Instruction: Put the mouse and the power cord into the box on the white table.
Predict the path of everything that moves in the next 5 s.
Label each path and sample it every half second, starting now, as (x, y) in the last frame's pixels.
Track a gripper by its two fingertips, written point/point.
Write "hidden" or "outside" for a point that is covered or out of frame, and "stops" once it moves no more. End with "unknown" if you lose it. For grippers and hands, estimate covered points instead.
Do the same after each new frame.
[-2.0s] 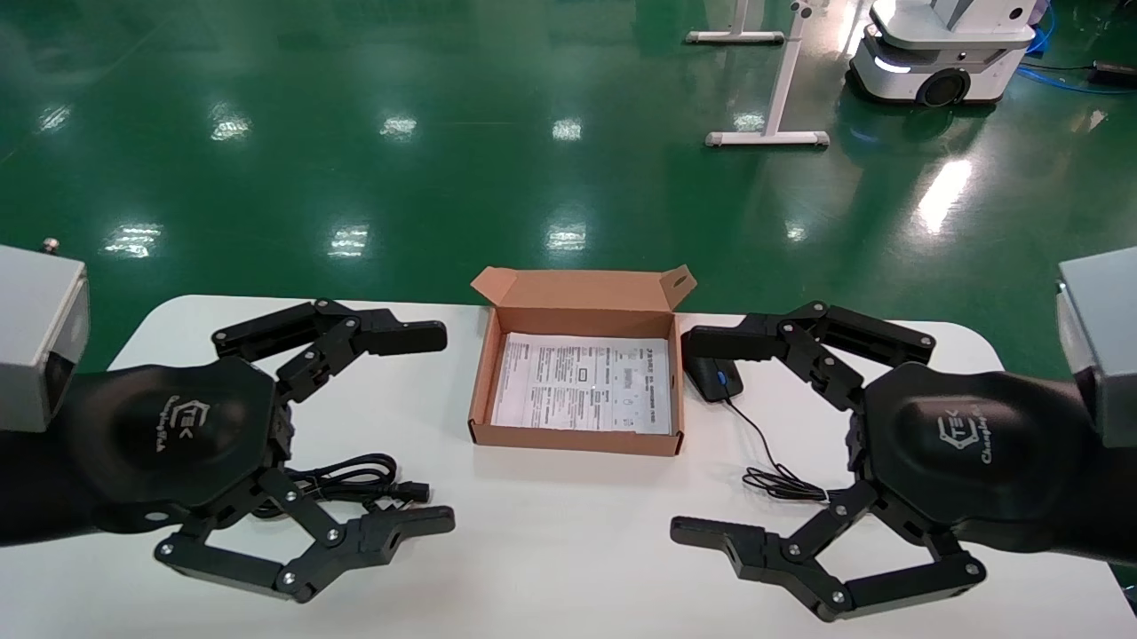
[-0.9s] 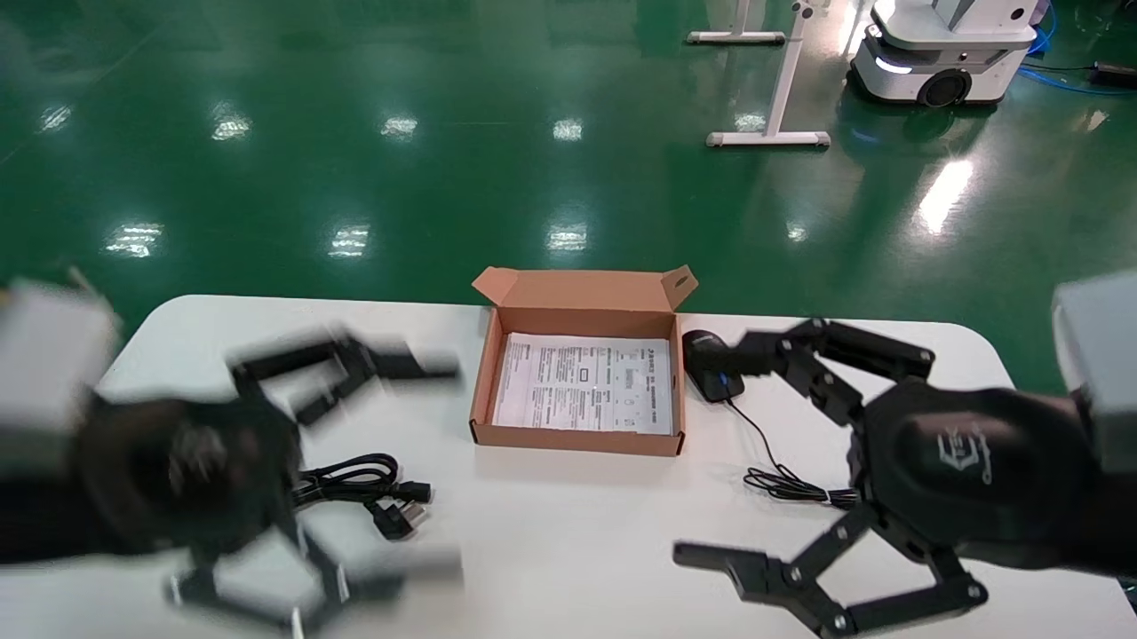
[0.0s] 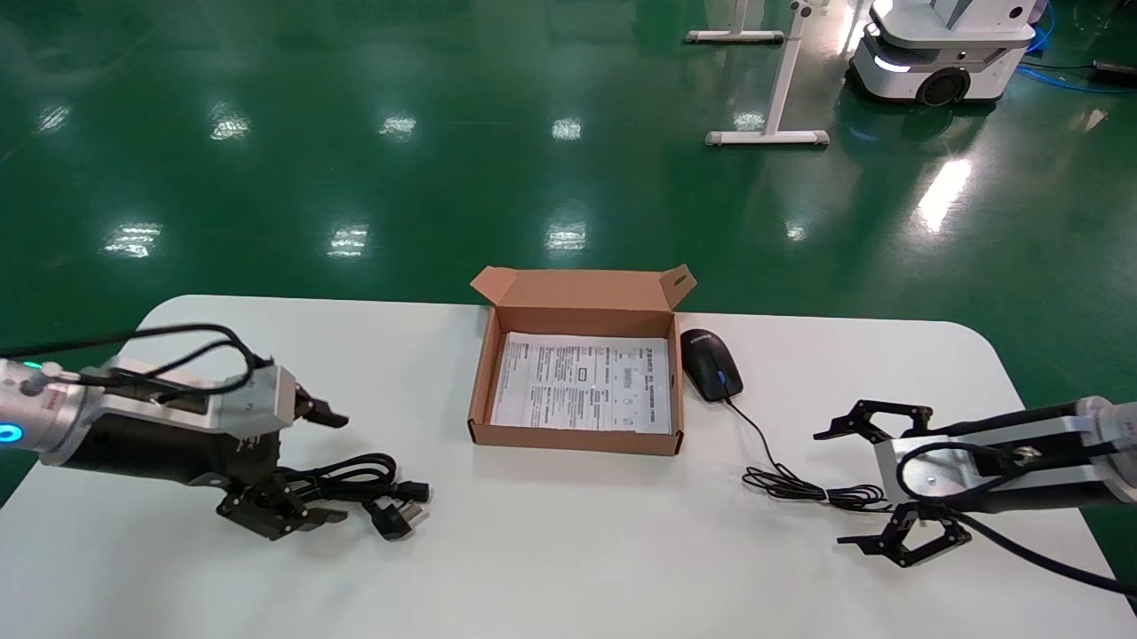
black wired mouse: (712, 366) (712, 366) (712, 366) (711, 361) (709, 354) (712, 323) (719, 253) (596, 220) (630, 333) (598, 356) (577, 360)
bundled black power cord: (345, 492) (345, 492) (345, 492) (345, 492) (342, 492) (344, 413) (354, 221) (376, 138) (382, 158) (383, 170) (391, 181)
robot's left gripper: (358, 486)/(358, 412) (338, 501)/(339, 431) (340, 500)/(341, 434) (345, 491)/(346, 442) (350, 476)/(350, 455) (340, 401)/(339, 393) (334, 191)/(332, 183) (368, 118)/(365, 110) (374, 133)/(371, 125) (375, 145)/(373, 138) (385, 155)/(382, 147)
robot's right gripper: (834, 506)/(821, 427) (837, 500)/(823, 426) (835, 498)/(822, 429) (827, 487)/(818, 440) (820, 471)/(817, 454) (829, 385)/(828, 379) (805, 156)/(806, 149) (695, 119)/(696, 112) (628, 237)/(627, 231) (570, 341)/(569, 336) (587, 355)/(586, 350)

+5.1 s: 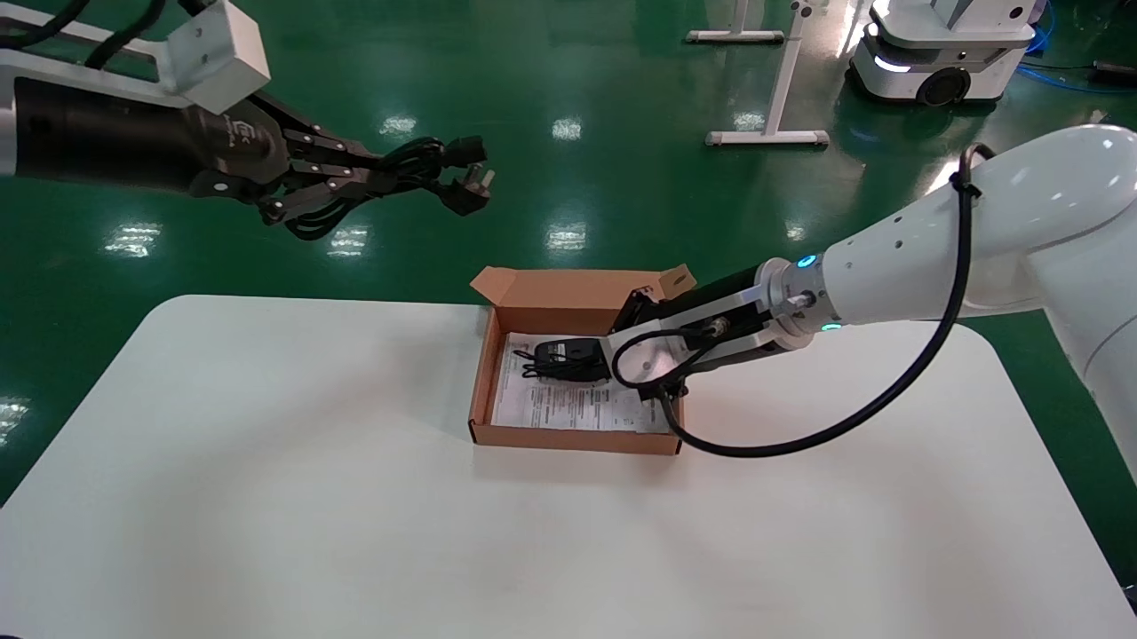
bundled black power cord: (393, 183) (458, 252) (548, 313) (576, 341) (577, 356) stops
robot's left gripper: (393, 159)/(390, 152) (467, 224)/(466, 217) (558, 291)/(557, 285) (588, 312)/(587, 306) (598, 317)/(594, 304) (587, 311)/(572, 277) (545, 320)/(517, 255) (479, 374)/(454, 271) (427, 468)/(418, 325) (429, 462)/(419, 322) (431, 456)/(421, 319)
robot's right gripper: (593, 356)/(591, 351) (612, 346)/(609, 335) (779, 292)/(773, 255) (860, 326)/(852, 260) (824, 336)/(825, 258) (766, 346)/(781, 262) (728, 365)/(753, 272) (713, 417)/(736, 304) (720, 496)/(731, 351) (720, 491)/(732, 348) (719, 486)/(732, 346)

